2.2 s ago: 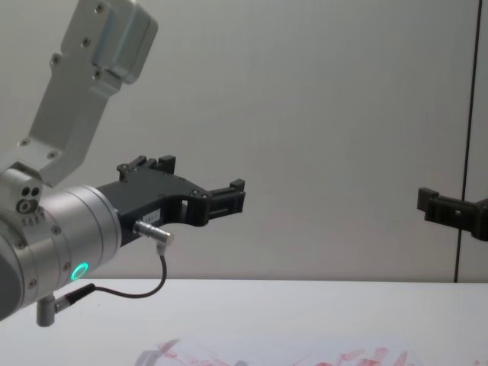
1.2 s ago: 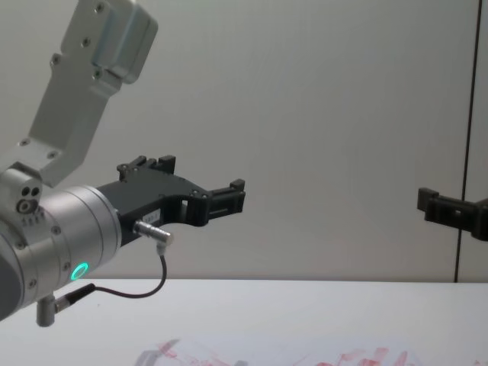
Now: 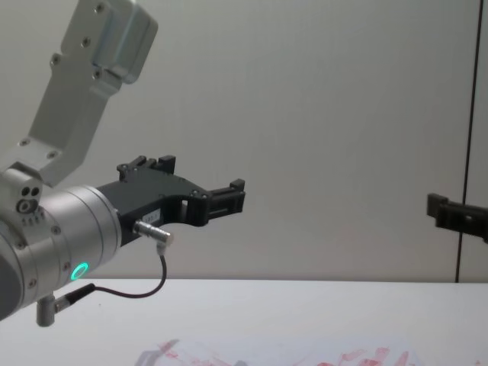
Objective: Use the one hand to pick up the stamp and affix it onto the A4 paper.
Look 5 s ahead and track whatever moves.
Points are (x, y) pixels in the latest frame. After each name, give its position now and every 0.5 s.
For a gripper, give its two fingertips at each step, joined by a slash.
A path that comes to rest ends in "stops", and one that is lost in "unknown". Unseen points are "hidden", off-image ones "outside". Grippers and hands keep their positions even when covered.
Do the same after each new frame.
right gripper: (432, 204)/(486, 185) (472, 260)/(486, 239) (485, 325)/(486, 302) (482, 360)/(486, 339) (473, 364)/(486, 349) (470, 364)/(486, 352) (470, 364)/(486, 352) (471, 349)/(486, 332) (475, 339)/(486, 318) (482, 361)/(486, 339) outside

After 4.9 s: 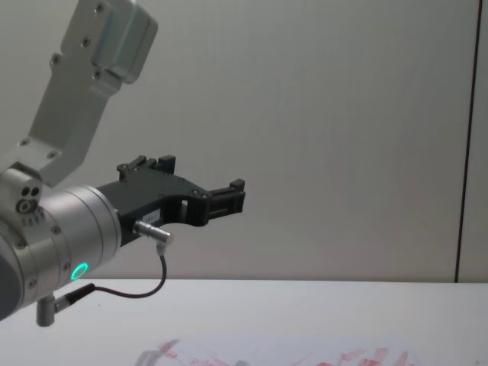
wooden stamp: hidden hidden hidden hidden (481, 320) (433, 303) (376, 340) (354, 345) (353, 318) (352, 290) (409, 268)
white paper with red marks: (281, 353) (281, 353) (281, 353) (281, 353) (281, 353) (281, 353) (281, 353) (278, 352) (273, 350) (268, 348) (268, 348)
right gripper: outside outside outside outside (474, 325)/(482, 317) (415, 309)/(436, 301) (362, 345)/(384, 342) (341, 349)/(364, 348) (338, 322)/(360, 317) (335, 294)/(357, 286) (390, 273)/(412, 265)

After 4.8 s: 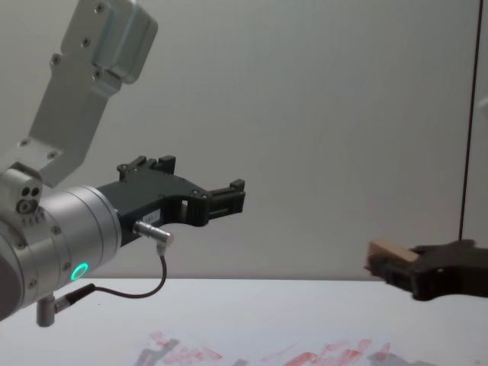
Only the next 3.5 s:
wooden stamp: (392, 261) (445, 283) (471, 311) (484, 344) hidden hidden hidden hidden
right gripper: (373, 265)/(395, 257) (425, 289)/(446, 281) (459, 320)/(473, 312) (483, 354)/(486, 346) outside outside outside (438, 283)/(486, 259)

